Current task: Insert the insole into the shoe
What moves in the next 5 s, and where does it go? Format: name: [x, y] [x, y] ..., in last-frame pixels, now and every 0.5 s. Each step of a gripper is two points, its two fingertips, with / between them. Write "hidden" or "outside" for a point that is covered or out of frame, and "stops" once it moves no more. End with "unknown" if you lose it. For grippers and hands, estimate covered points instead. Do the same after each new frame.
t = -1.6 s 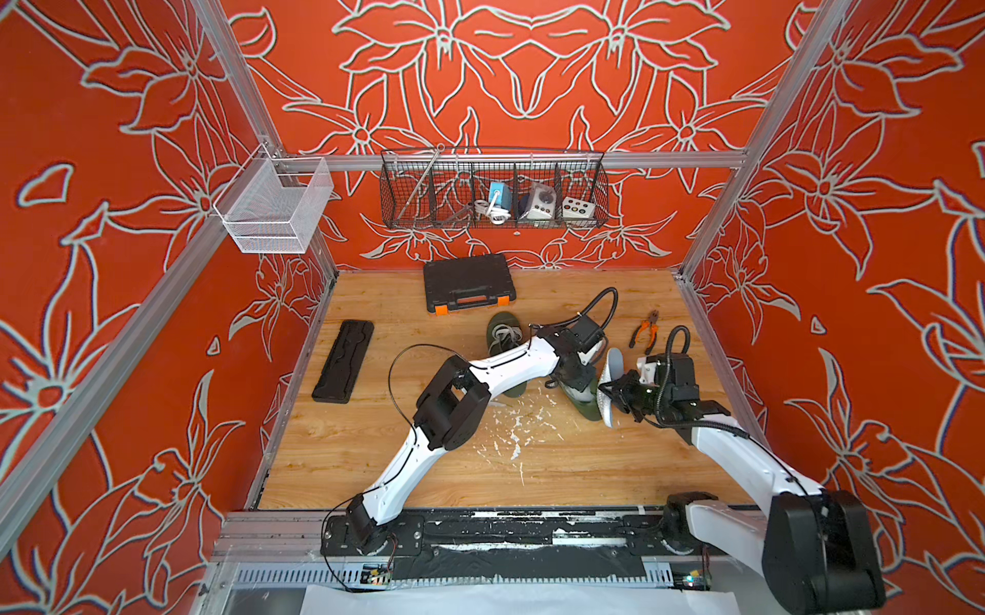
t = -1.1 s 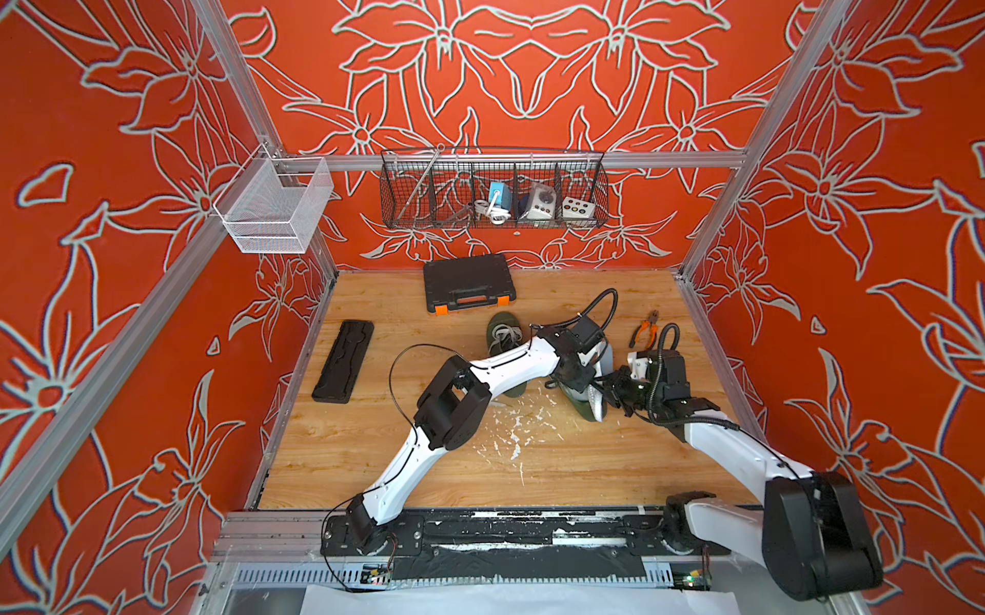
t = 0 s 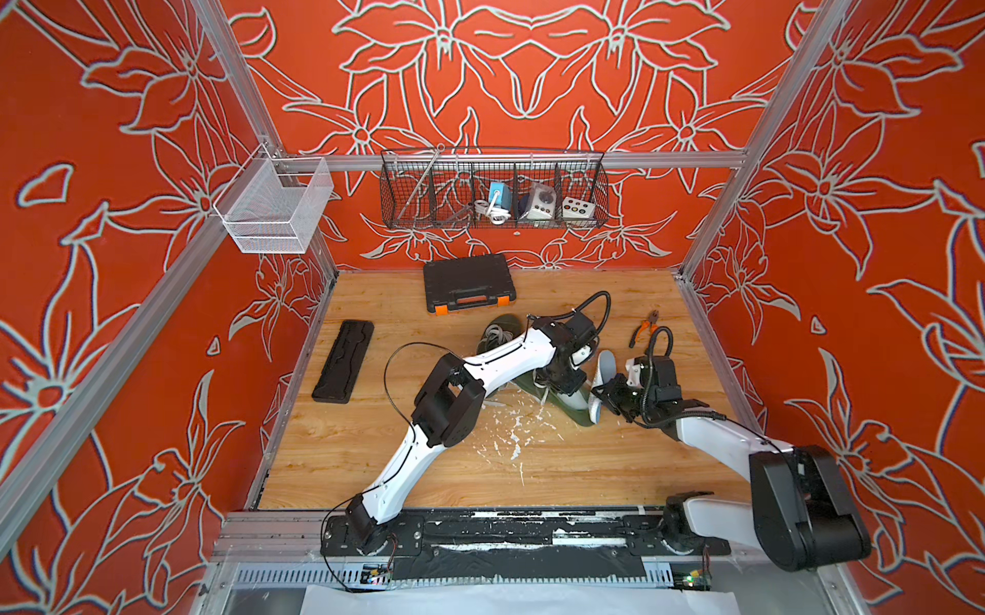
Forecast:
light grey insole: [602, 386] [613, 386] [623, 386] [634, 386] [639, 382] stops
green laced shoe: [556, 389] [563, 391] [571, 393] [579, 395] [580, 394] [581, 394] [578, 392] [574, 390] [572, 387] stops
left gripper: [563, 394]/[571, 389] [569, 394]/[577, 389] [576, 395]/[583, 390] [582, 395]/[589, 391] [583, 397]/[591, 393] [585, 399]/[592, 395] [582, 401]/[590, 397] [579, 404]/[586, 400] [576, 402]/[584, 399] [575, 397]/[583, 394] [573, 391]/[581, 387]
right gripper: [591, 392]/[594, 386] [602, 393]/[604, 386] [613, 393]/[615, 387] [623, 394]/[625, 387] [628, 392]/[629, 385] stops

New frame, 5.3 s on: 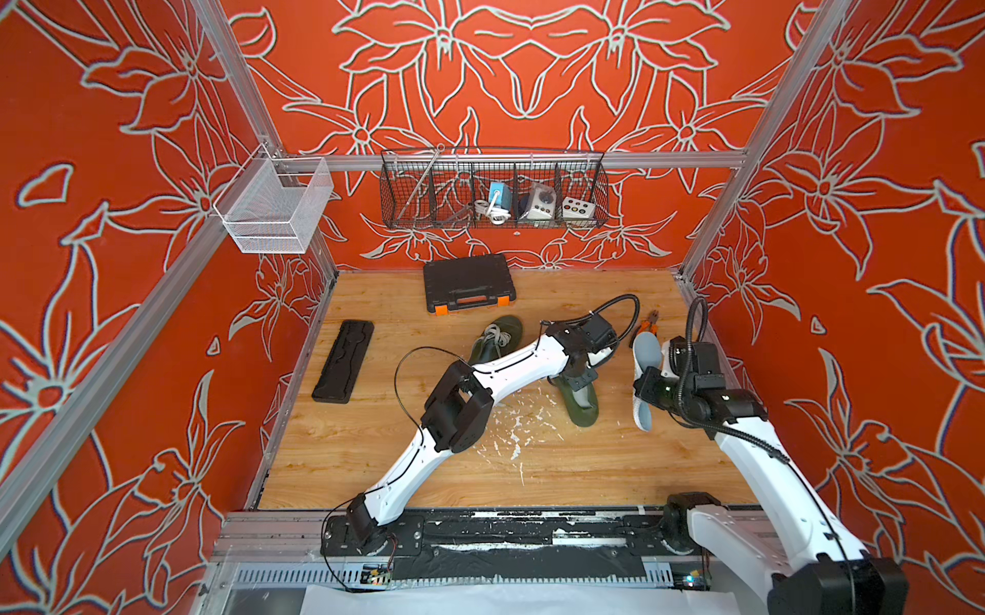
light grey insole: [645, 378] [634, 392] [620, 411] [604, 411] [595, 408] [599, 407] [603, 405] [605, 404] [614, 403] [637, 400] [648, 398]
right gripper: [633, 389]/[634, 383] [624, 403]/[625, 397] [613, 422]/[616, 416] [599, 422]/[602, 416] [590, 419]/[593, 412] [596, 419]/[599, 413] [601, 416]/[604, 410] [603, 415]/[606, 409] [611, 414]/[614, 408] [631, 410]/[634, 404] [641, 409]/[644, 403]

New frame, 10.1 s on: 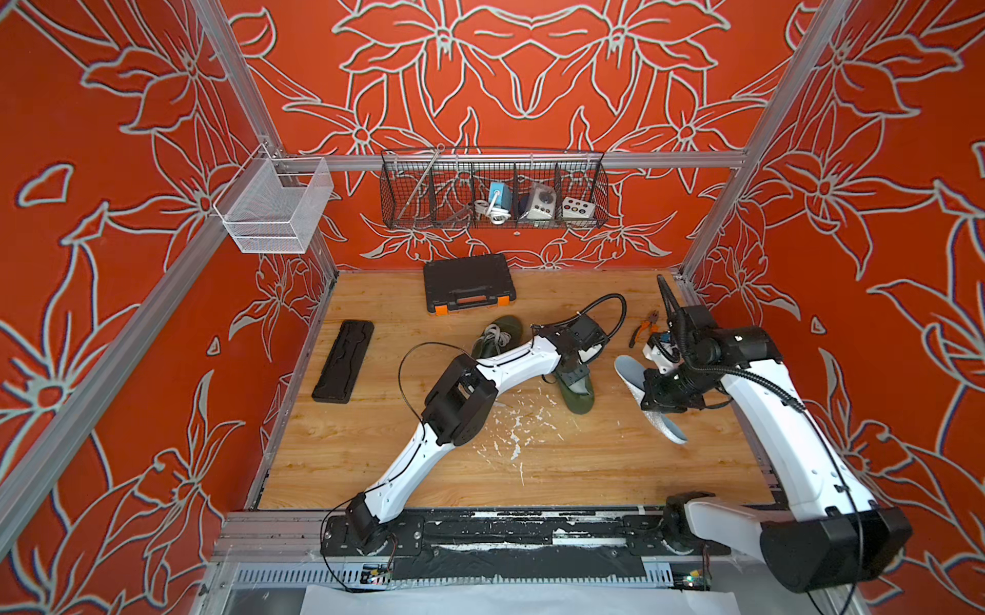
light grey insole: [650, 400] [650, 401] [645, 405] [635, 413] [622, 408] [613, 401] [604, 394] [597, 387] [591, 385] [587, 390] [582, 389]
left gripper: [569, 380]/[577, 375] [568, 379]/[576, 374] [564, 374]/[572, 370] [558, 368]/[566, 364] [553, 363]/[560, 359] [554, 365]/[560, 360] [551, 363]/[557, 359] [545, 360]/[551, 355] stops
right gripper: [640, 411]/[643, 404] [640, 412]/[643, 406] [637, 416]/[640, 410] [627, 424]/[630, 418] [619, 420]/[622, 414] [612, 412]/[615, 405] [601, 407]/[604, 401] [590, 402]/[594, 396] [583, 402]/[588, 395] stops

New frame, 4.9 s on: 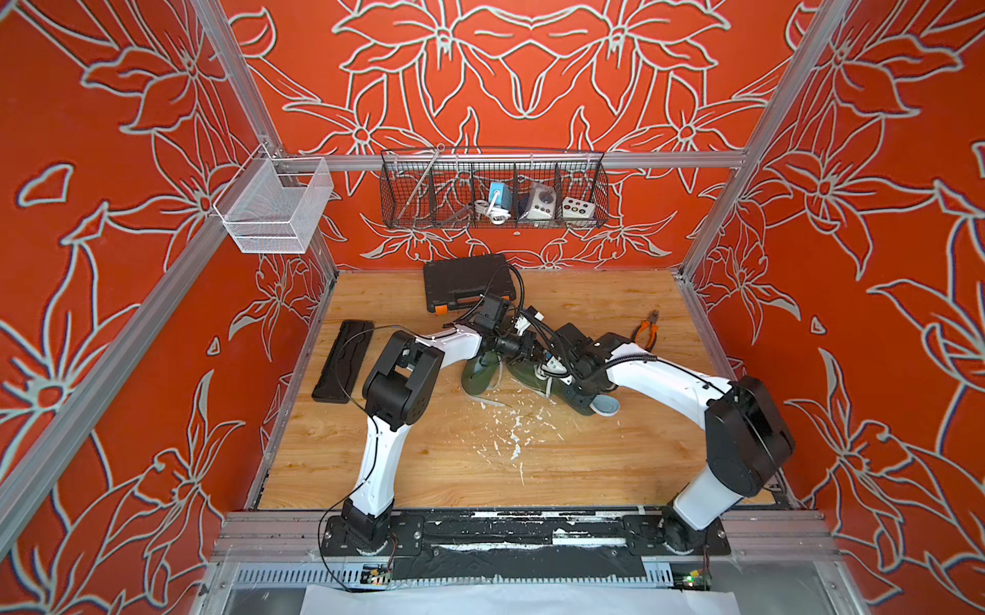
right gripper: [579, 407]/[583, 401] [584, 409]/[588, 403] [591, 412]/[596, 406] [592, 412]/[597, 406] [583, 409]/[587, 403] [585, 419]/[590, 413] [602, 437]/[610, 431] [603, 422]/[610, 417] [591, 409]/[599, 404] [583, 404]/[589, 400] [579, 406]/[585, 401]

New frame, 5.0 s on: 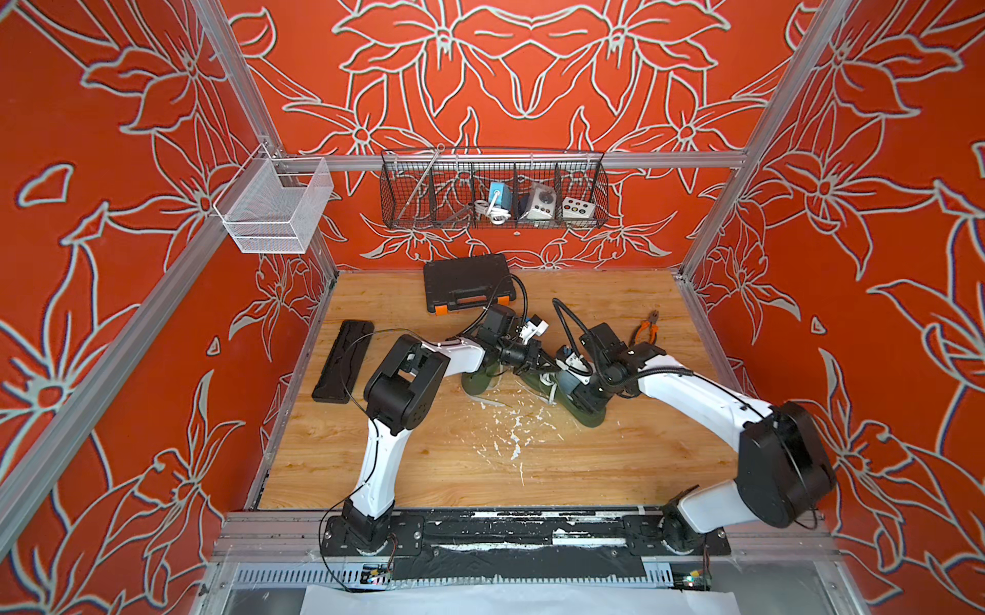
light grey insole: [568, 387] [567, 387] [566, 387] [565, 387] [564, 387] [563, 387] [563, 387] [563, 389] [556, 389] [549, 377] [536, 364]
green laced shoe: [562, 387] [562, 387] [562, 387] [562, 387] [562, 387] [562, 387] [562, 387] [562, 387] [554, 387] [549, 376] [536, 363]
left gripper: [556, 369]/[560, 364] [557, 369]/[561, 364] [557, 369]/[562, 364] [557, 369]/[562, 364] [557, 369]/[562, 364] [558, 368]/[563, 363] [557, 338]/[569, 332] [471, 332]/[488, 323] [477, 371]/[485, 360] [498, 380]/[503, 371] [502, 380]/[506, 372]
right gripper: [579, 406]/[585, 401] [590, 401]/[595, 396] [589, 402]/[593, 398] [584, 404]/[589, 401] [585, 406]/[589, 403] [584, 406]/[588, 403] [591, 403]/[596, 398] [573, 392]/[579, 387] [571, 391]/[577, 386] [563, 385]/[568, 381] [549, 375]/[554, 371]

